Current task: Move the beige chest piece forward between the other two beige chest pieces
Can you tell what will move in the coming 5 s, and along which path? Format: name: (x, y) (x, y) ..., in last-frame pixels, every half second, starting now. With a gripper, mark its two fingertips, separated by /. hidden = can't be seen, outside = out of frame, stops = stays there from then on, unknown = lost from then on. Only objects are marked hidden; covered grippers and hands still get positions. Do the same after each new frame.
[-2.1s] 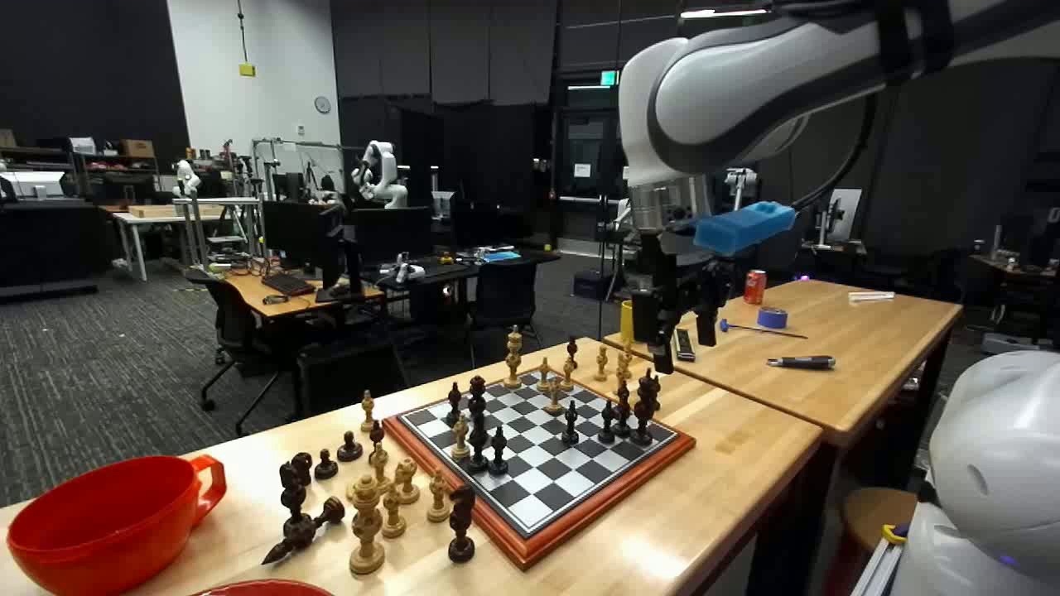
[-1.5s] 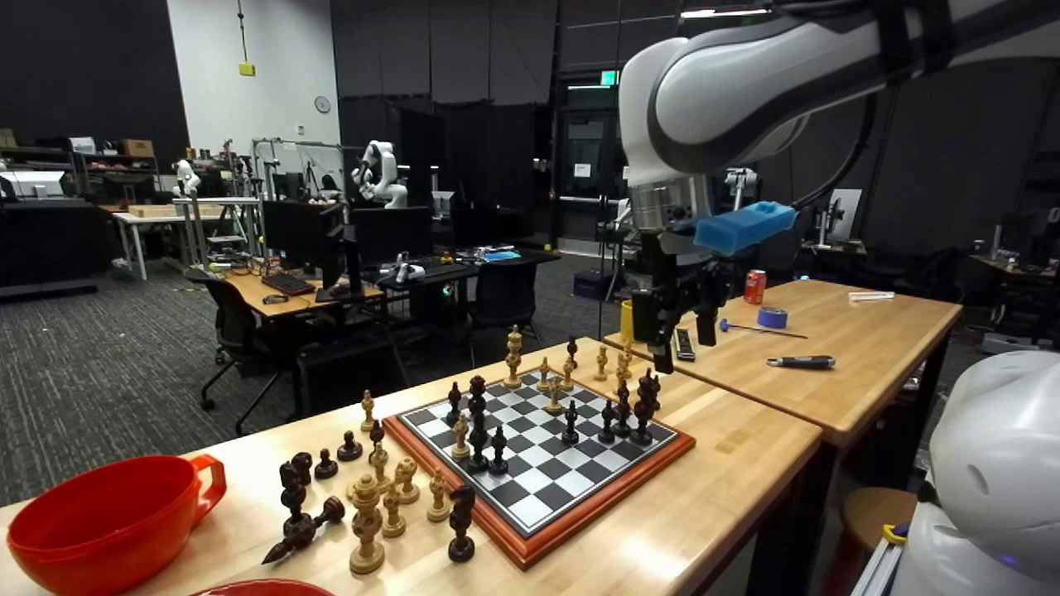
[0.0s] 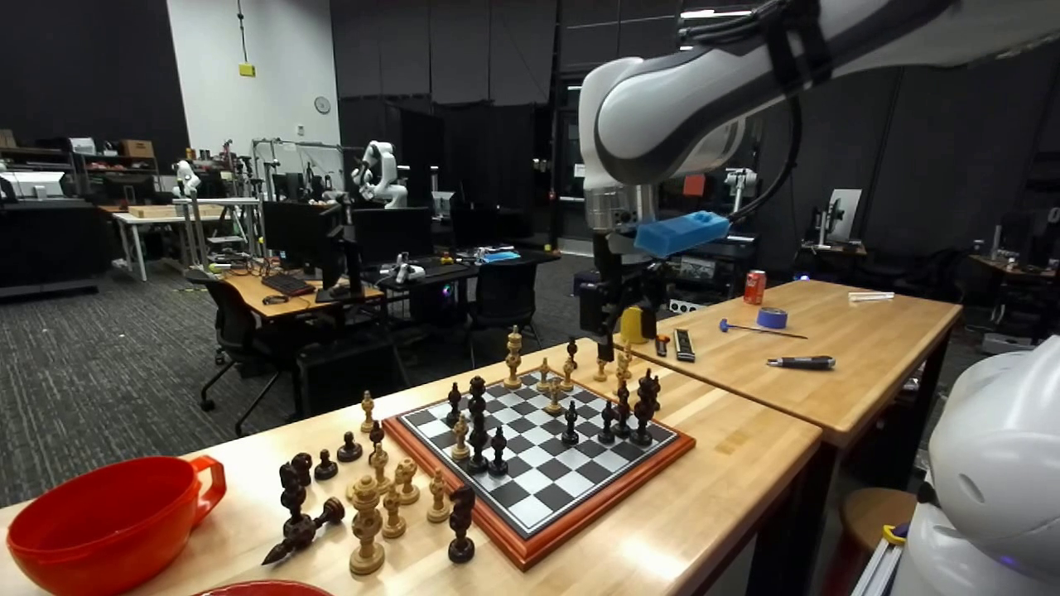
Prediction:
gripper: (647, 339)/(608, 360) (605, 333)/(565, 350) (589, 330)/(551, 345) (588, 329)/(550, 343) (581, 331)/(544, 344) (572, 338)/(537, 351) (568, 344)/(535, 356) (565, 349)/(532, 362) (559, 358)/(532, 370) (549, 366)/(540, 370) (550, 360)/(542, 363)

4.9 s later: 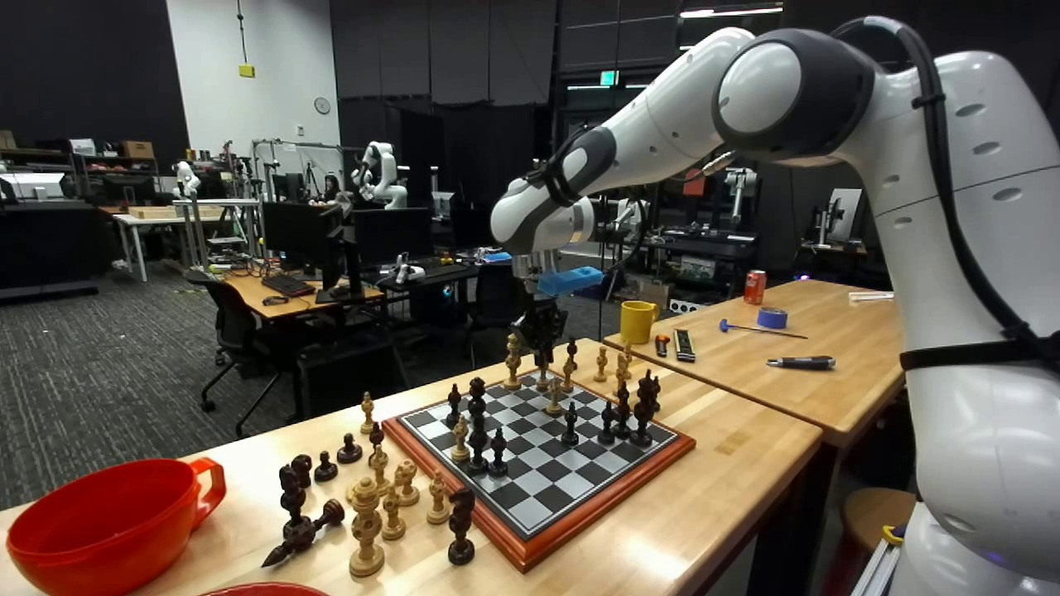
beige chess pawn: (543, 374) (549, 356) (558, 353) (570, 362) (573, 373) (573, 379) (568, 385) stops
gripper: (549, 361)/(542, 364) (556, 348)/(549, 351) (566, 344)/(558, 346) (577, 352)/(569, 355) (580, 364)/(572, 367) (580, 369)/(572, 372) (574, 372)/(566, 375) (571, 375)/(563, 378) (571, 374)/(564, 377) (577, 367)/(556, 376) (576, 346)/(553, 355)

